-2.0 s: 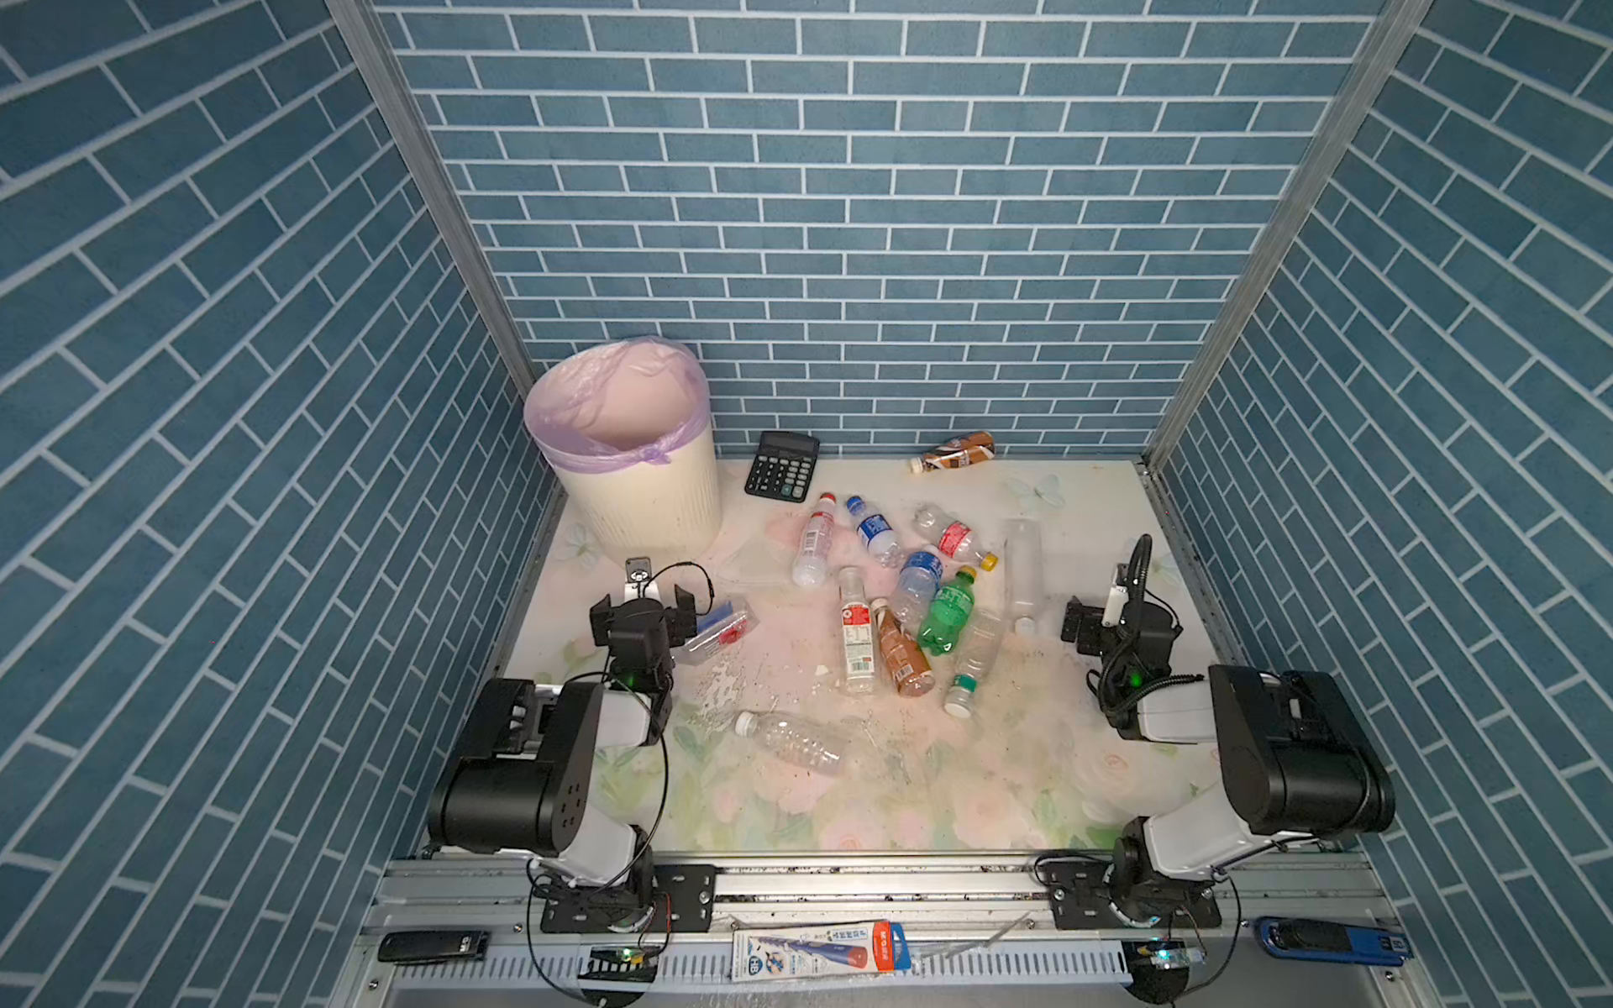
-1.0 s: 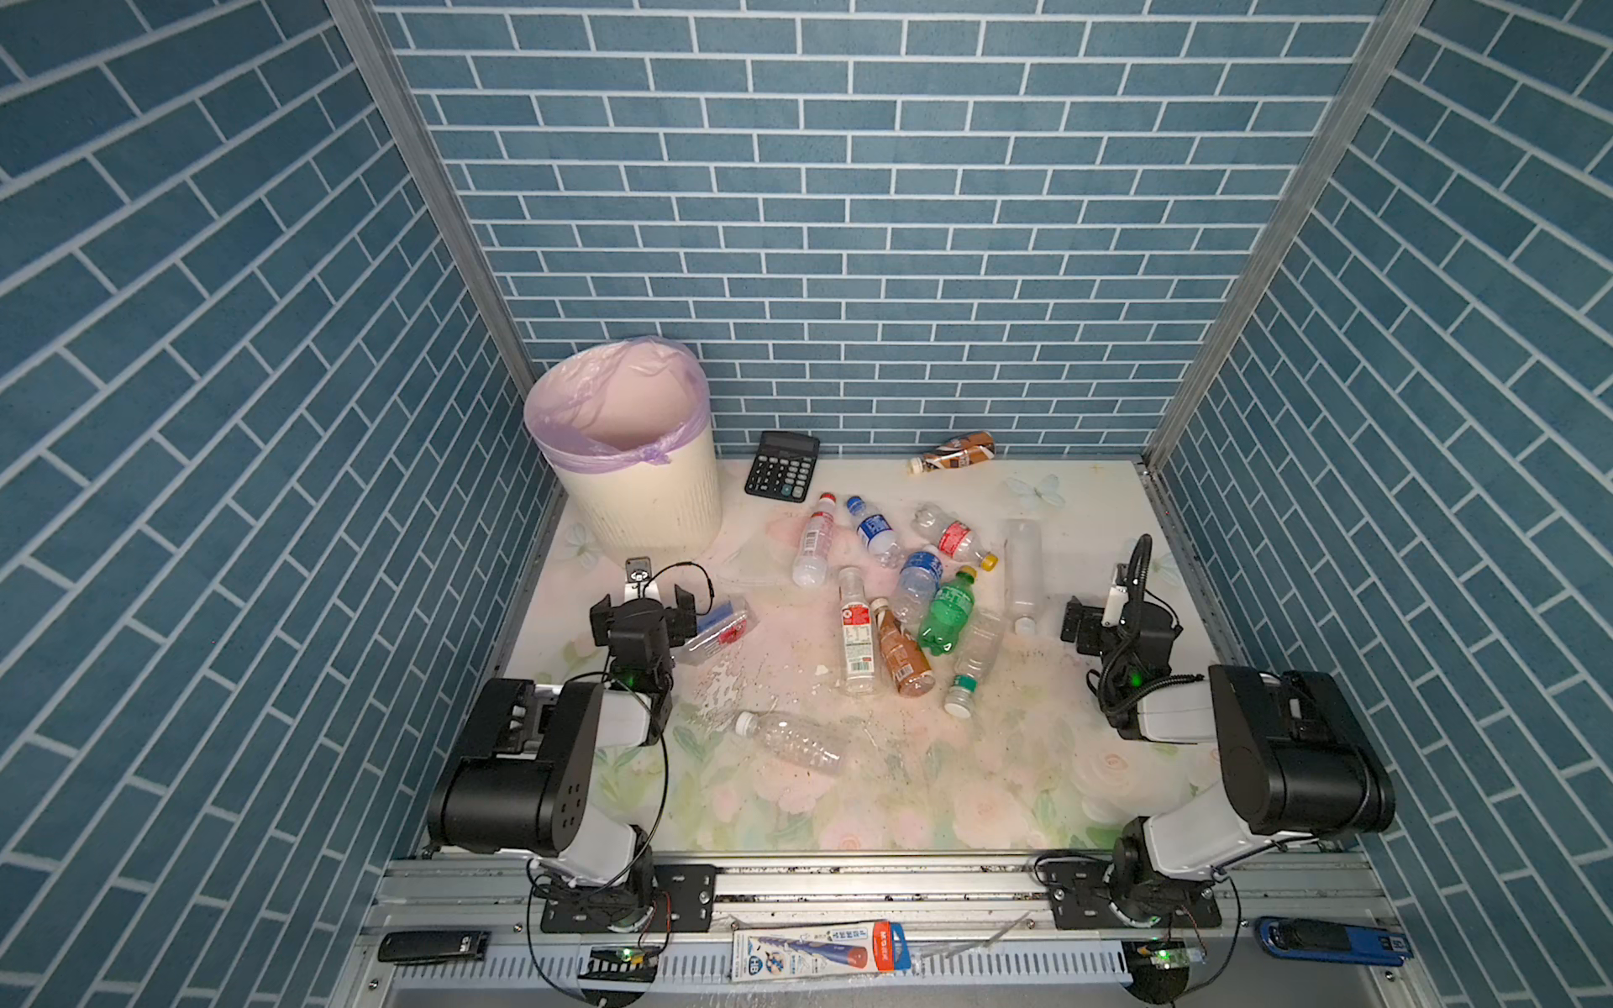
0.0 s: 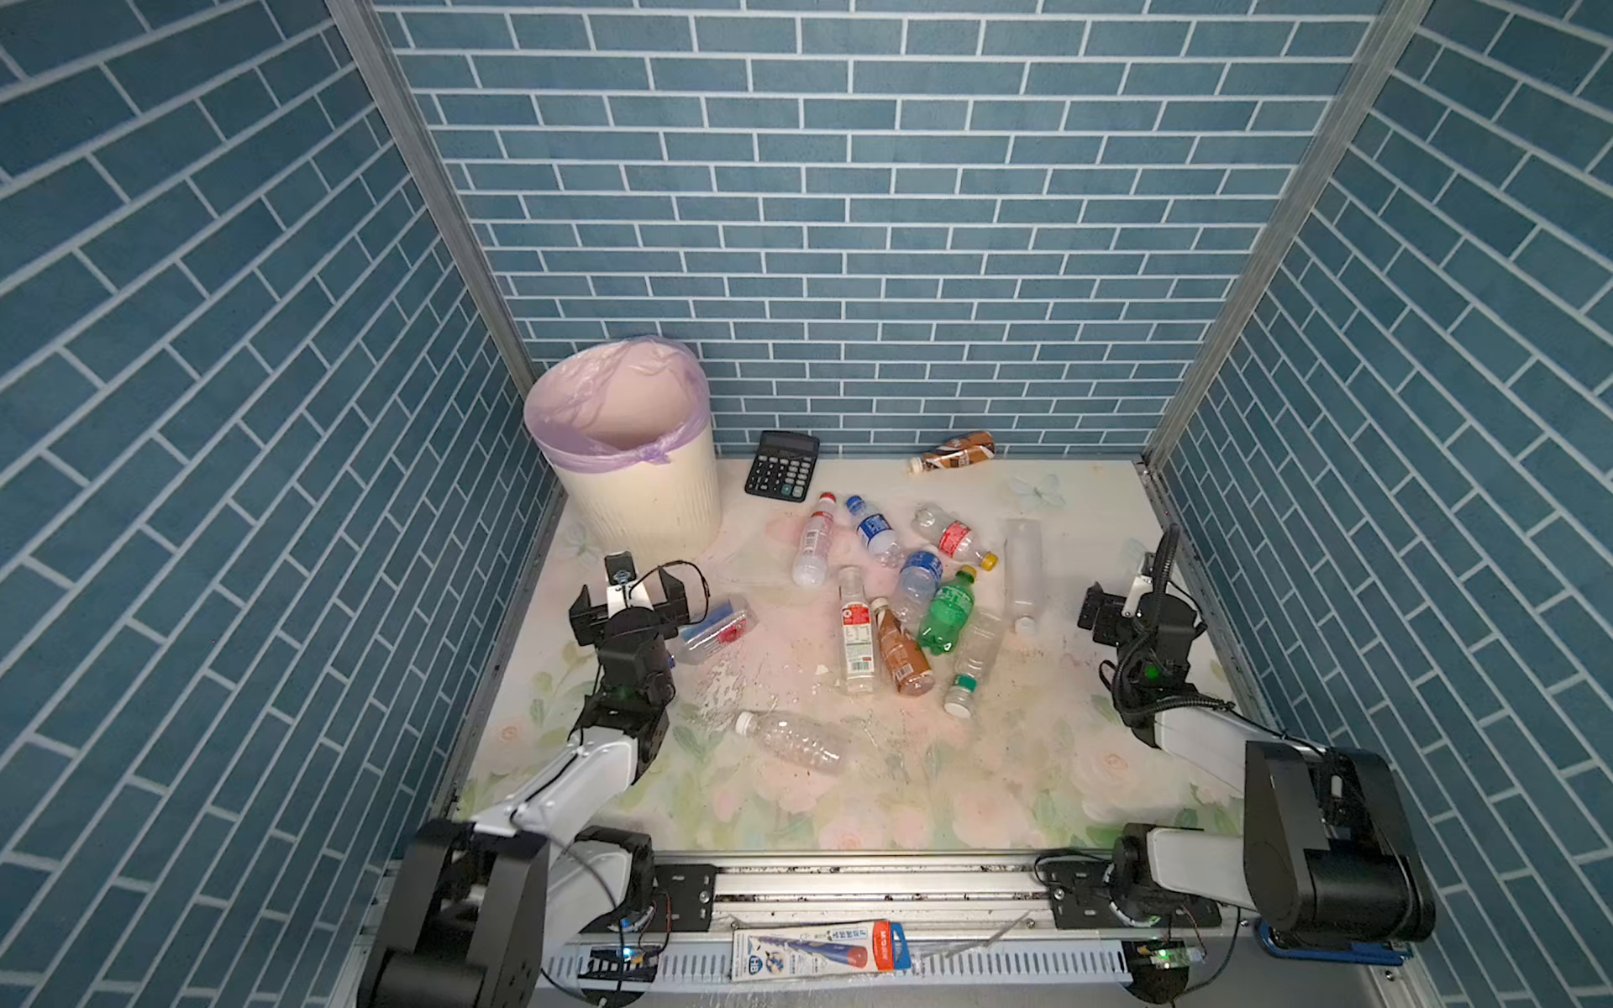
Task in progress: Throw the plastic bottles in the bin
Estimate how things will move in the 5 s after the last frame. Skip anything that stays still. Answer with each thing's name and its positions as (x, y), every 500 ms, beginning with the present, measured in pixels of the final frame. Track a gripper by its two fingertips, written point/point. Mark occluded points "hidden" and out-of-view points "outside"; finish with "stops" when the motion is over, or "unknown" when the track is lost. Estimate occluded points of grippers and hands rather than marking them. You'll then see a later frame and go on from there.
brown coffee bottle: (955, 454) (955, 454) (955, 454) (955, 454) (955, 454) (955, 454) (955, 454) (948, 456) (919, 461) (902, 462) (887, 463)
robot's left gripper: (591, 588)/(660, 573) (652, 587)/(725, 573) (812, 510)/(879, 523) (855, 479)/(911, 485) (868, 463)/(913, 457) (875, 478)/(917, 468) (878, 485)/(919, 477) (879, 476)/(921, 471) (877, 477)/(920, 473) (861, 467)/(905, 461) (853, 469)/(896, 462)
robot's right gripper: (1098, 587)/(1164, 602) (1100, 551)/(1165, 571) (1054, 491)/(1105, 513) (1008, 450)/(1046, 471) (975, 428)/(1010, 446) (968, 434)/(1002, 451) (961, 432)/(995, 447) (947, 439)/(982, 450) (919, 447)/(955, 453) (905, 448)/(940, 452) (890, 457)/(925, 459)

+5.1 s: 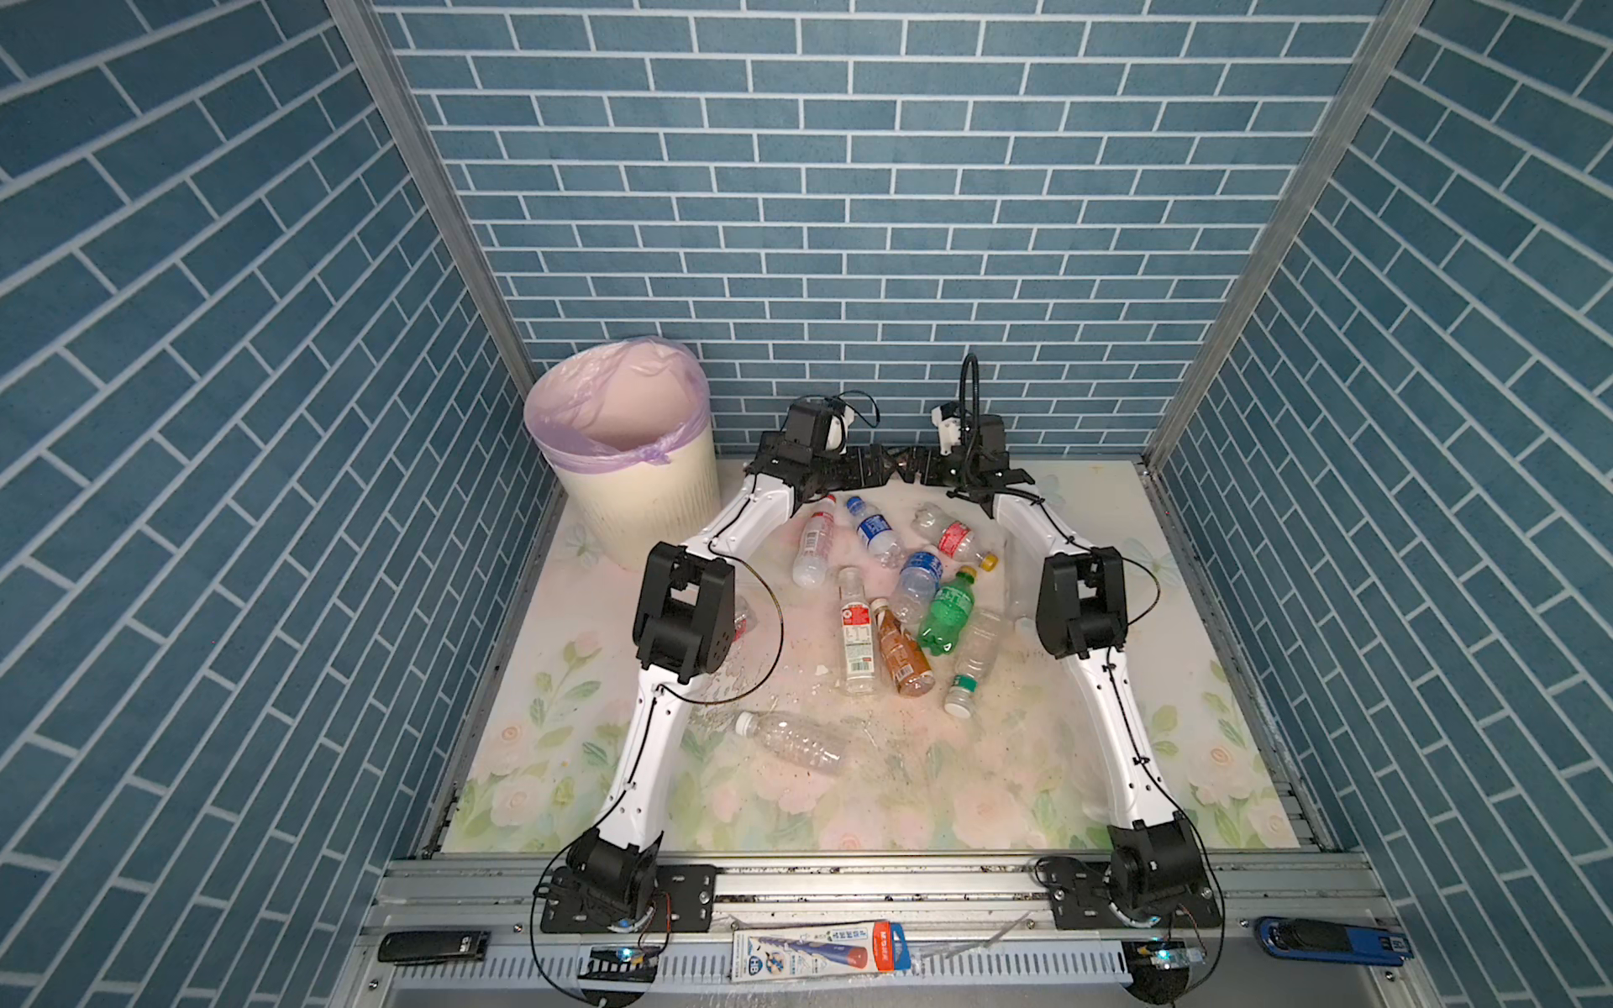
robot's left gripper: (851, 470)/(894, 463) (845, 452)/(889, 444) (840, 457)/(884, 447) (835, 453)/(880, 442) (832, 451)/(877, 440) stops
robot's right gripper: (888, 459)/(923, 461) (875, 461)/(910, 462) (864, 481)/(898, 481) (863, 478)/(898, 477) (864, 481)/(899, 479) (871, 438)/(909, 434) (864, 467)/(899, 465) (861, 463)/(895, 461) (868, 451)/(906, 451) (868, 431)/(904, 434) (862, 435)/(896, 439)

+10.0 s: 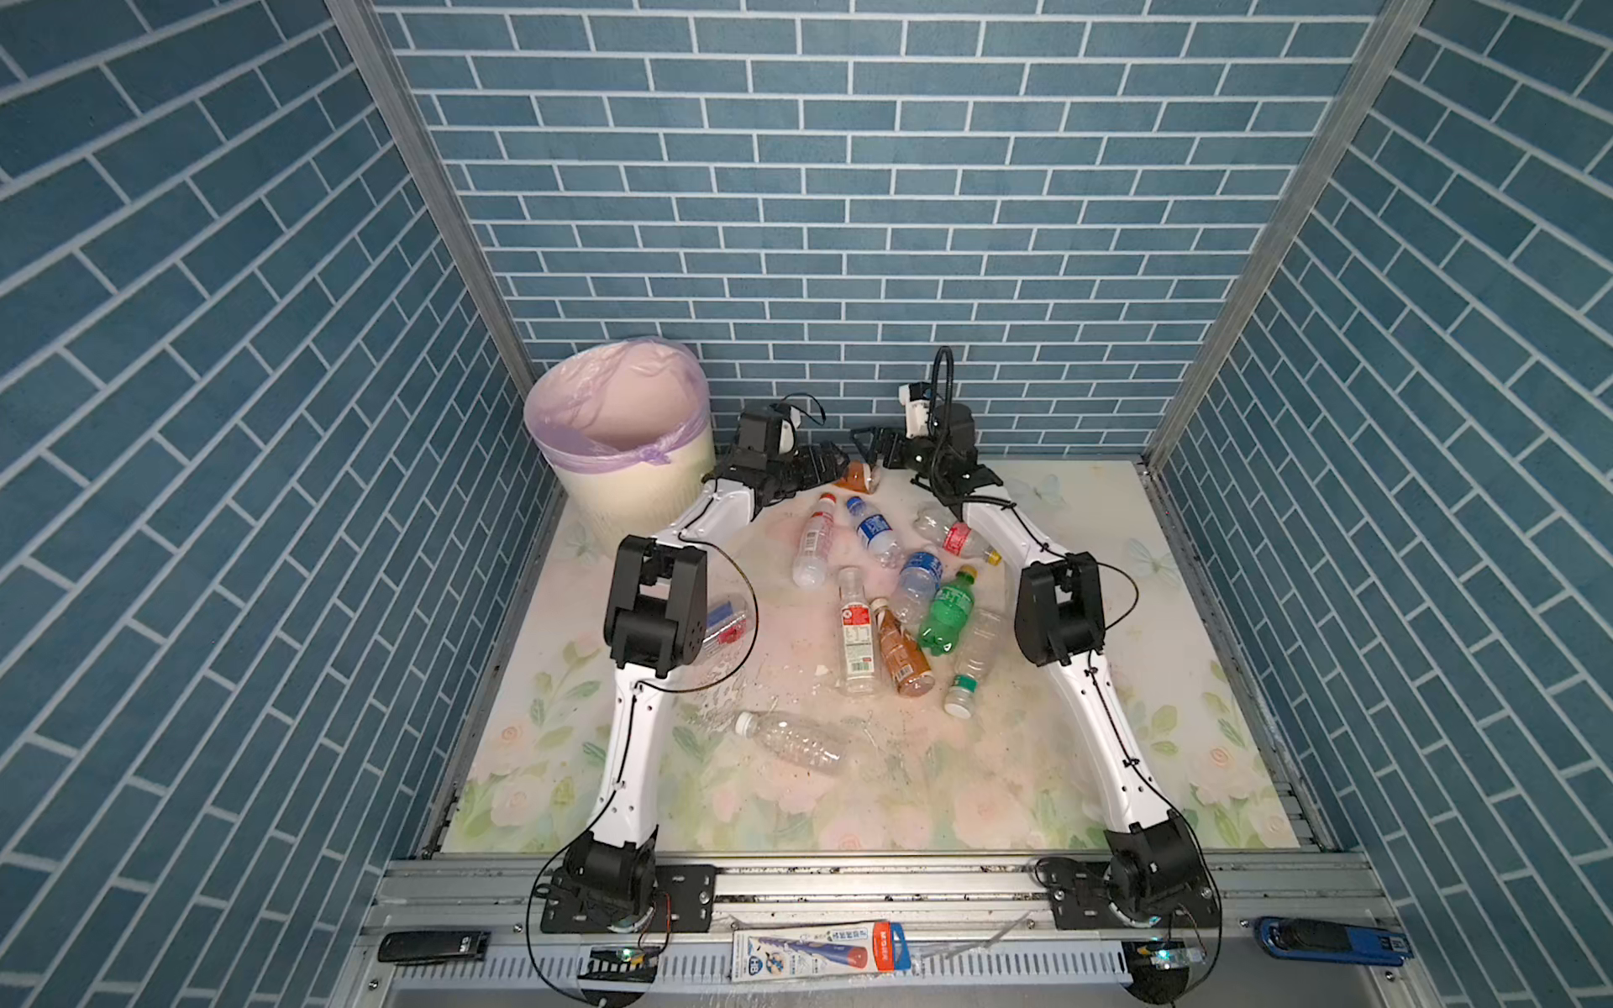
brown coffee bottle: (849, 474) (847, 474) (845, 474) (843, 477) (841, 483) (839, 486) (839, 484) (839, 484) (858, 479) (876, 474) (895, 469)
robot's left gripper: (807, 472)/(847, 458) (805, 473)/(846, 458) (803, 472)/(844, 457) (801, 471)/(842, 456) (800, 470)/(840, 455) (800, 470)/(840, 454) (800, 469)/(840, 453) (802, 471)/(841, 454) (803, 471)/(841, 452) (811, 471)/(846, 448) (860, 471)/(886, 433)
robot's right gripper: (849, 432)/(881, 433) (847, 464)/(879, 466) (837, 463)/(869, 463) (837, 473)/(867, 474) (837, 475)/(861, 476) (834, 480)/(859, 481) (833, 484)/(854, 485) (834, 484)/(853, 485) (840, 476)/(858, 478) (858, 468)/(877, 471) (891, 475)/(912, 477)

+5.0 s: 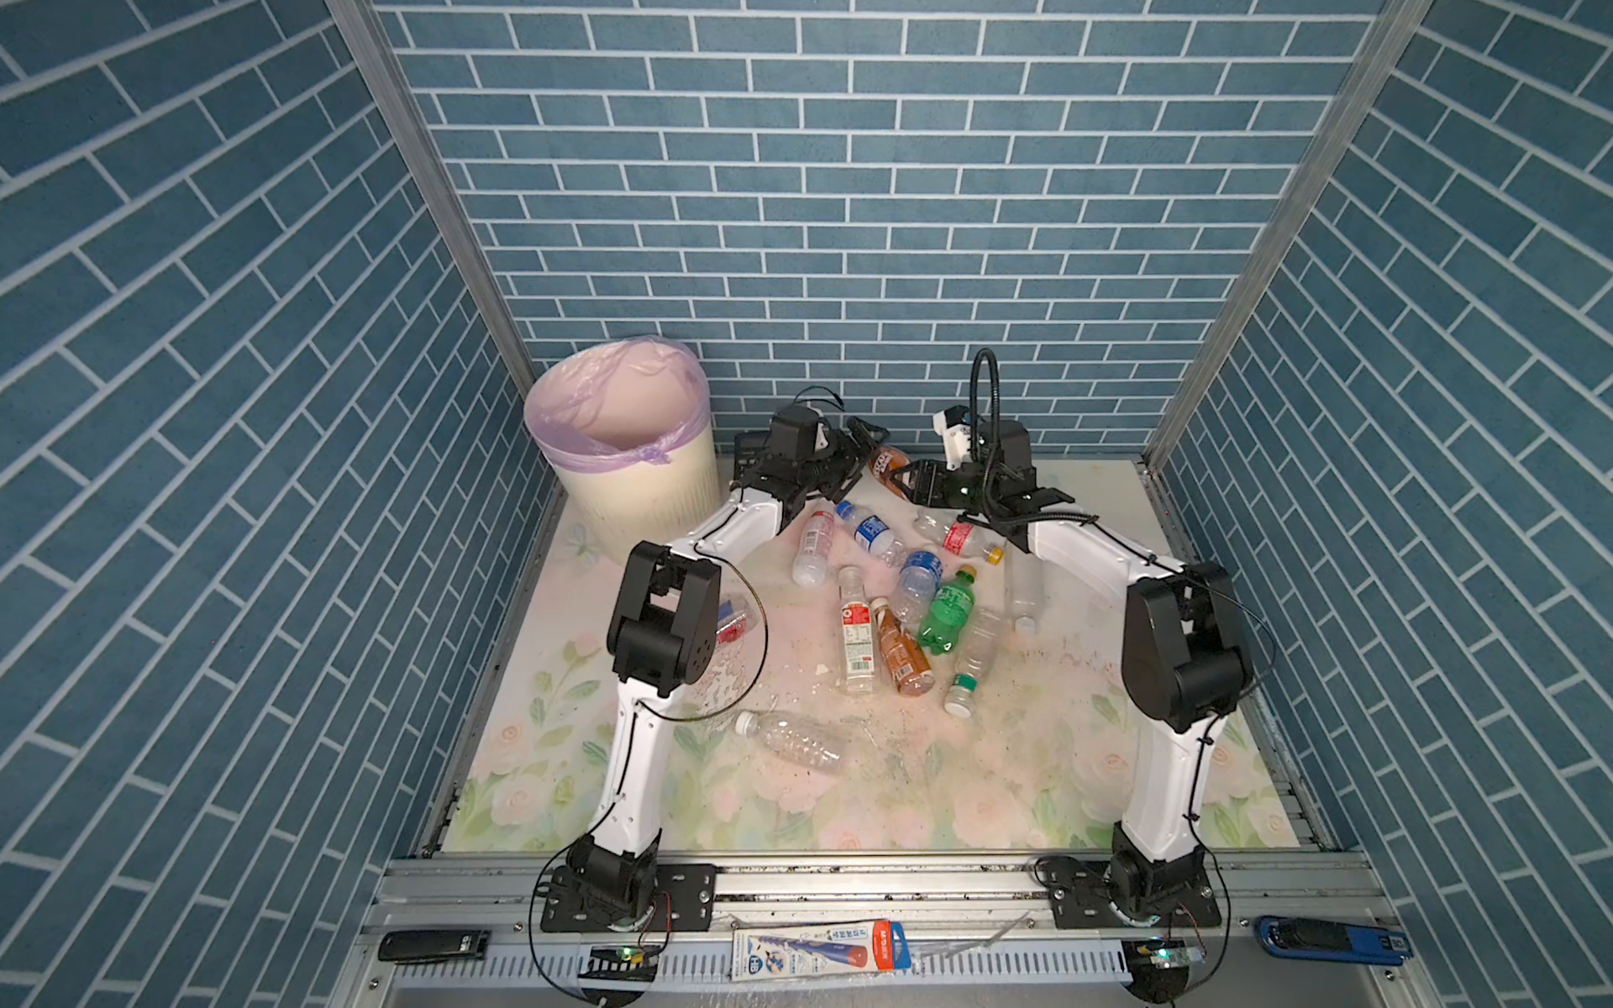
brown coffee bottle: (895, 469) (907, 471) (915, 479) (920, 483) (920, 491) (892, 480) (854, 464) (752, 361) (646, 327) (617, 365) hidden
robot's left gripper: (860, 471)/(886, 433) (872, 471)/(892, 435) (885, 466)/(899, 443) (895, 460)/(906, 443) (900, 461)/(914, 442) (901, 458)/(913, 443) (843, 415)/(863, 406) (728, 263)/(761, 263) (590, 191)/(630, 190) (571, 340)/(639, 323) (613, 305)/(688, 290)
robot's right gripper: (891, 475)/(912, 477) (911, 485)/(933, 485) (913, 488)/(935, 488) (917, 495)/(939, 495) (912, 500)/(933, 500) (910, 503)/(934, 502) (922, 485)/(964, 479) (880, 482)/(922, 465) (849, 468)/(888, 441) (840, 477)/(878, 451) (842, 480)/(883, 457)

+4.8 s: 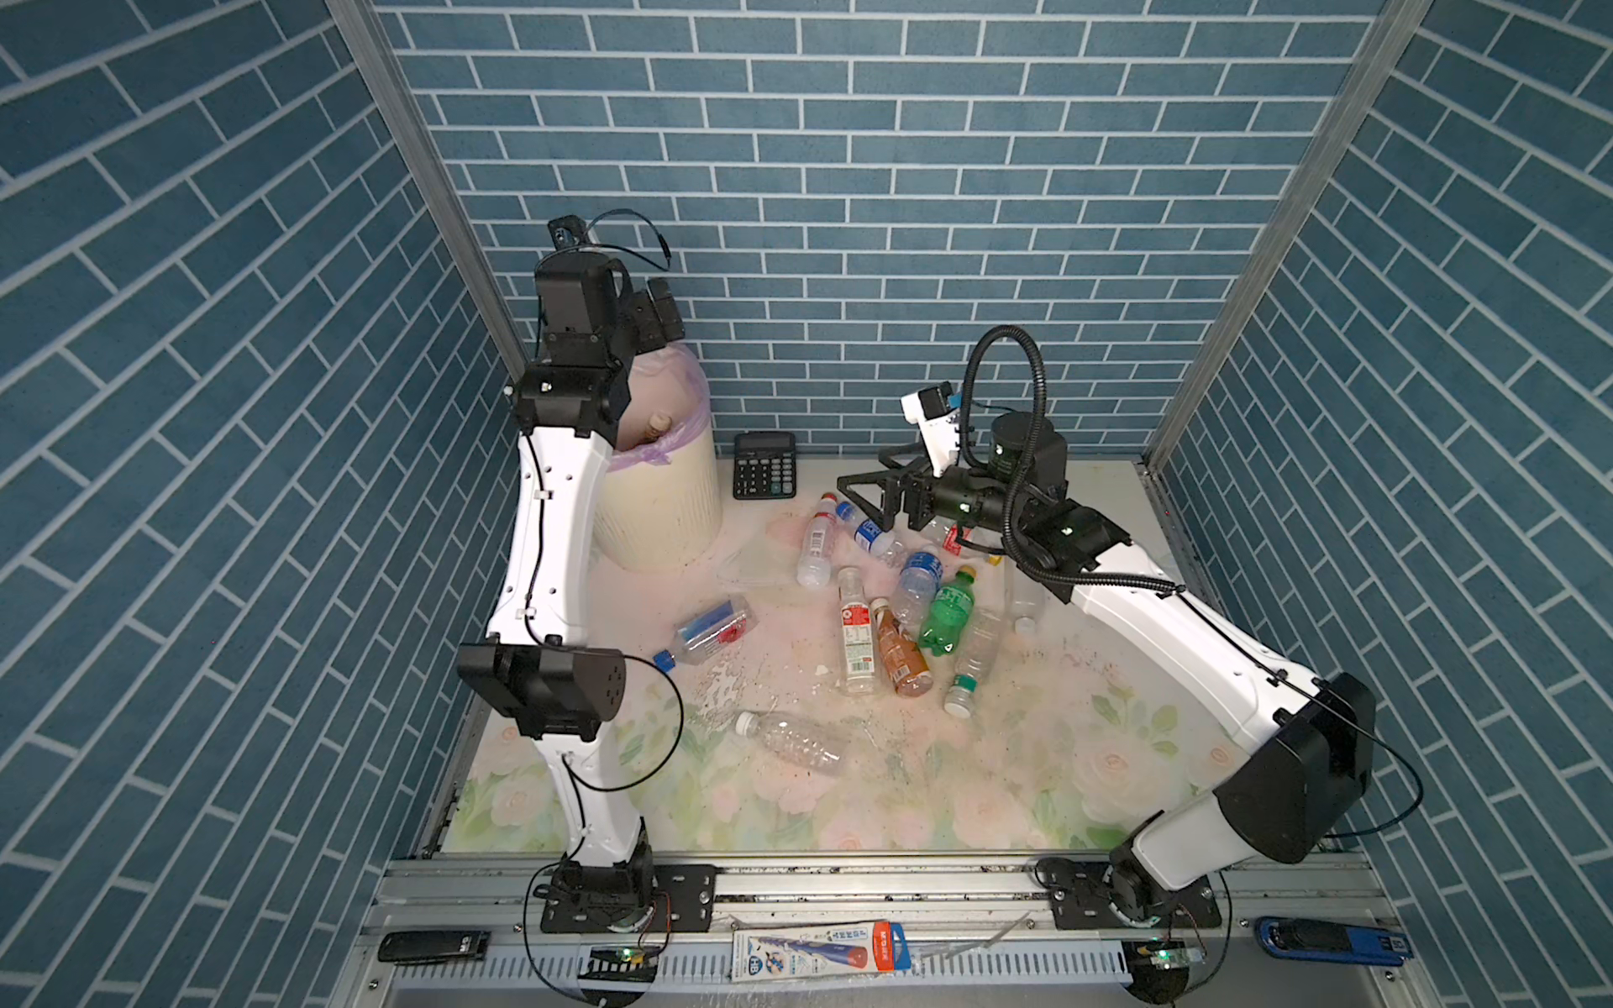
frosted square bottle: (1023, 572) (1023, 572) (1023, 572) (1023, 572) (1024, 571) (1028, 557) (1019, 534) (988, 532) (960, 537) (954, 536) (922, 531)
robot's left gripper: (589, 311)/(662, 292) (718, 356)/(789, 355) (823, 480)/(887, 484) (891, 525)/(950, 526) (897, 530)/(954, 529) (909, 542)/(964, 538) (929, 496)/(977, 480) (940, 495)/(985, 477) (941, 496)/(971, 483) (946, 496)/(970, 485) (913, 486)/(939, 475)
robot's right gripper: (839, 482)/(878, 456) (870, 497)/(918, 480) (989, 539)/(1050, 546) (1009, 586)/(1069, 598) (1008, 603)/(1054, 613) (1018, 593)/(1051, 600) (1024, 557)/(1058, 565) (963, 568)/(994, 570) (947, 570)/(977, 570) (946, 570)/(979, 571) (947, 558)/(1000, 563)

